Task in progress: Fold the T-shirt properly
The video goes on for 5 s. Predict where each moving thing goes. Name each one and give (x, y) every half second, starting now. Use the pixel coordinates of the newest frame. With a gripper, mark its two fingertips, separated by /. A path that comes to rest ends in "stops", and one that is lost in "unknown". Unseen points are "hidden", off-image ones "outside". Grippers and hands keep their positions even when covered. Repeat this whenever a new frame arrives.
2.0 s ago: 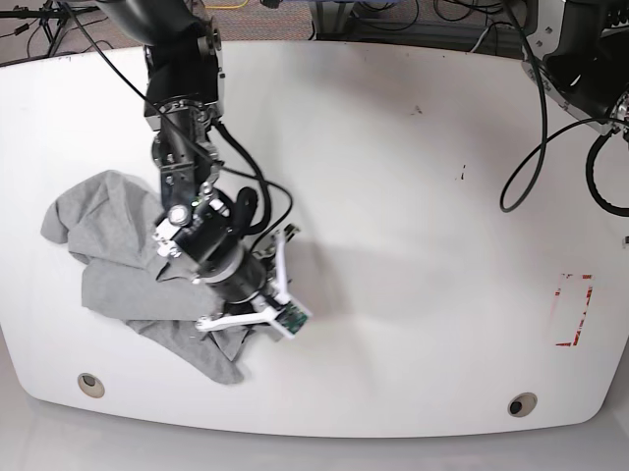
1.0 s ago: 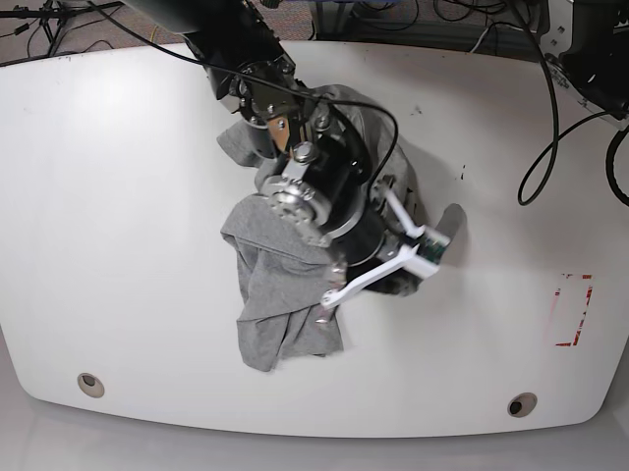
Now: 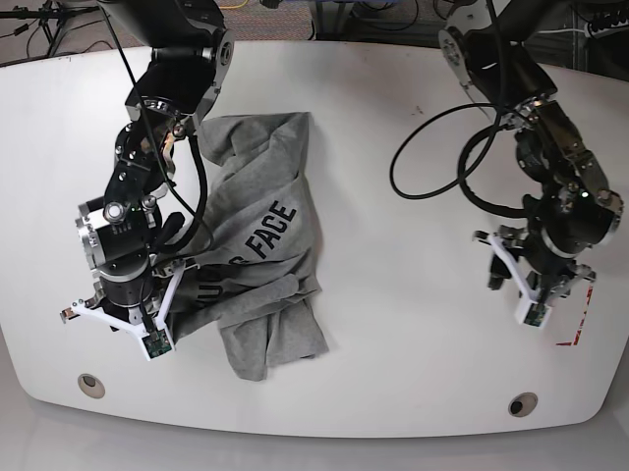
grey T-shirt: (249, 240) (243, 238) (237, 238) (233, 238) (226, 238) (214, 239) (208, 239) stops
robot's left gripper: (512, 301)/(484, 292) (411, 297)/(377, 286) (337, 287)/(308, 276) (305, 279)/(278, 268) (284, 267)/(268, 263) (275, 267)/(274, 267) (346, 274)/(345, 273) (432, 273)/(431, 272) (361, 282)/(332, 270) (303, 315)/(272, 308) (307, 299)/(273, 298)
robot's right gripper: (142, 331)/(138, 332) (123, 319)/(119, 320) (116, 318)/(112, 319) (113, 318)/(109, 319) (113, 317)/(109, 318) (84, 302)/(80, 303) (66, 308)/(62, 309) (93, 333)/(88, 334) (104, 327)/(99, 328) (103, 322)/(94, 325) (103, 319)/(99, 321)

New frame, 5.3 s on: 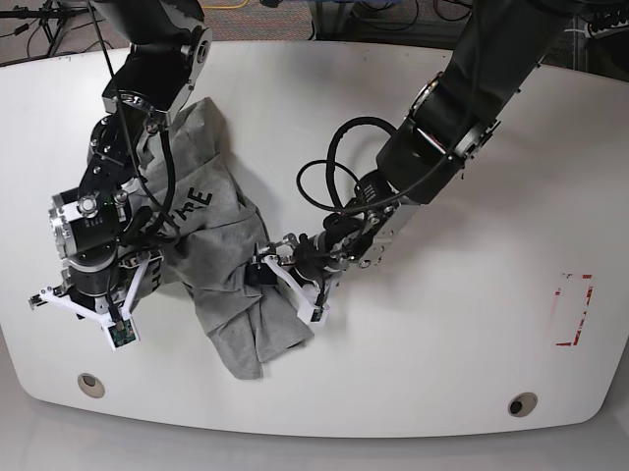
grey T-shirt: (205, 237) (205, 237) (205, 235) (230, 239) (271, 234) (298, 220) (304, 218) stops
robot's left gripper: (288, 290)/(254, 288) (275, 277)/(256, 277) (266, 267)/(265, 267) (287, 278)/(286, 278) (373, 266)/(372, 266) (411, 227)/(409, 227) (428, 213)/(397, 210) (514, 239)/(483, 242) (534, 225)/(507, 230) (512, 224)/(485, 229) (507, 232)/(480, 237)
robot's right gripper: (104, 319)/(99, 321) (104, 319)/(100, 320) (105, 319)/(100, 321) (103, 319)/(99, 320) (107, 309)/(104, 311) (114, 310)/(110, 311) (110, 308)/(106, 310) (120, 309)/(116, 310) (117, 307)/(113, 309) (121, 309)/(117, 310) (124, 304)/(120, 305)

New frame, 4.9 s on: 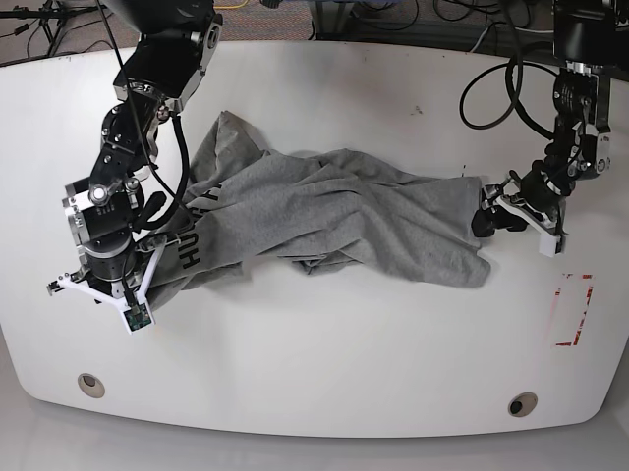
grey T-shirt: (307, 218) (307, 218) (307, 219) (307, 219) (307, 220) (307, 221) (307, 221) (307, 240) (302, 269) (305, 324) (321, 370)
robot's left gripper: (508, 235)/(480, 239) (507, 250)/(480, 257) (471, 271)/(444, 277) (475, 271)/(447, 276) (511, 269)/(484, 278) (477, 280)/(449, 286) (448, 279)/(444, 280) (465, 288)/(462, 289) (533, 330)/(530, 331) (569, 408)/(565, 408) outside
robot's right gripper: (124, 303)/(120, 304) (123, 303)/(119, 304) (123, 303)/(119, 305) (124, 304)/(120, 305) (129, 304)/(125, 305) (129, 303)/(125, 304) (129, 303)/(125, 304) (126, 307)/(122, 308) (69, 326)/(65, 327) (48, 392)/(44, 393) outside

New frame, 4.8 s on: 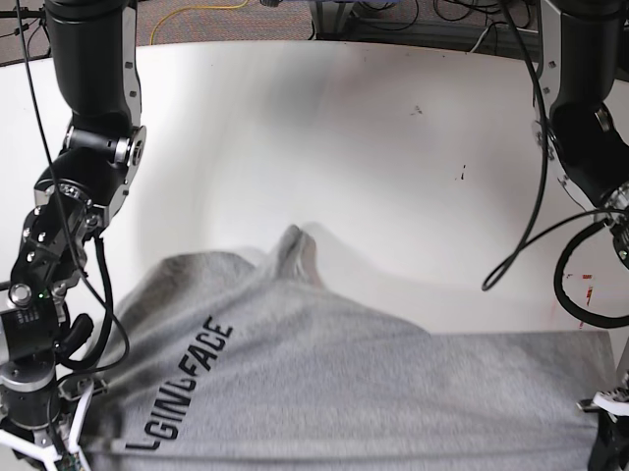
grey T-shirt: (319, 385) (323, 347) (326, 309) (329, 272) (326, 228) (326, 205) (329, 198) stops
robot's left gripper: outside outside (593, 415)/(589, 416) (561, 291)/(557, 291) (550, 202)/(547, 202) (552, 170)/(549, 169) (556, 166)/(552, 165) (564, 173)/(548, 166) (572, 179)/(545, 168) (588, 197)/(561, 188) (583, 210)/(555, 200)
robot's right gripper: (46, 459)/(42, 461) outside (28, 406)/(24, 407) (93, 267)/(89, 267) (130, 181)/(127, 182) (136, 149)/(132, 150) (149, 143)/(118, 151) (155, 174)/(108, 183) (146, 164)/(99, 173) (154, 152)/(107, 162) (183, 117)/(138, 130)

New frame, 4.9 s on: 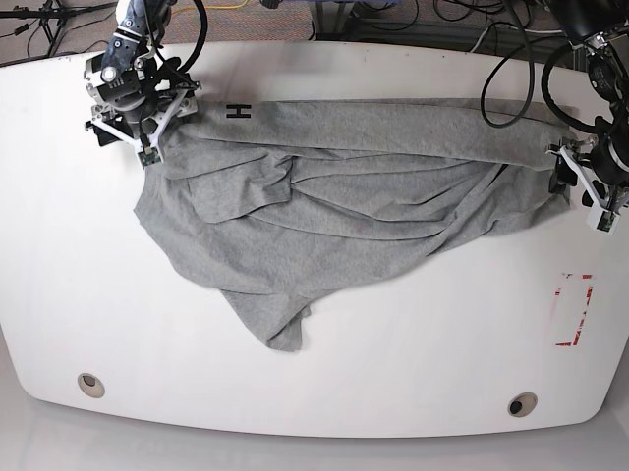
robot's left gripper: (582, 211)/(554, 201) (568, 203)/(540, 192) (571, 199)/(543, 189) (571, 199)/(544, 189) (572, 199)/(544, 189) (572, 201)/(544, 190) (579, 216)/(546, 212) (561, 202)/(531, 206) (558, 200)/(529, 204) (537, 201)/(535, 201) (555, 216)/(552, 216)
robot's right gripper: (179, 123)/(133, 136) (192, 124)/(146, 137) (161, 161)/(114, 172) (167, 232)/(123, 239) (181, 255)/(141, 259) (214, 252)/(176, 256) (203, 256)/(201, 256) (203, 257)/(202, 257) (203, 257)/(202, 257) (203, 257)/(202, 257) (195, 256)/(193, 256)

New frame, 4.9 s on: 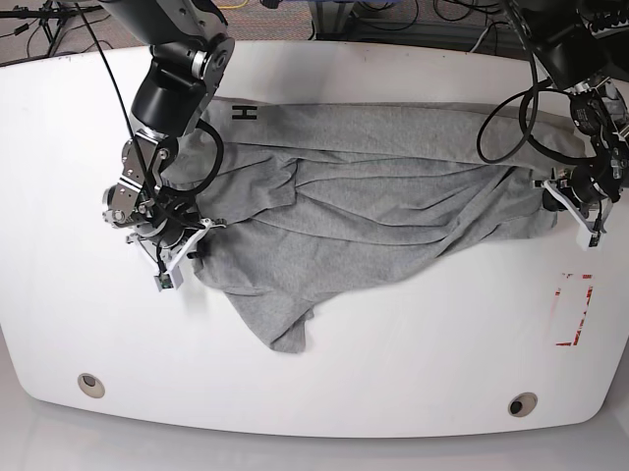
grey T-shirt: (336, 199) (343, 201) (352, 209) (356, 277) (357, 338) (349, 369) (341, 399) (335, 409) (336, 337) (338, 265) (340, 222)
robot's left gripper: (552, 215)/(549, 215) (563, 220)/(561, 220) (578, 258)/(576, 258) (599, 312)/(597, 311) (616, 417)/(614, 417) outside outside outside (606, 358)/(604, 358) (587, 239)/(585, 238) (584, 186)/(582, 186)
robot's right gripper: (199, 257)/(197, 257) (186, 265)/(184, 265) (173, 271)/(171, 272) (147, 328)/(145, 329) (92, 418)/(90, 419) outside outside outside (55, 367)/(53, 367) (82, 247)/(80, 247) (111, 172)/(110, 172)

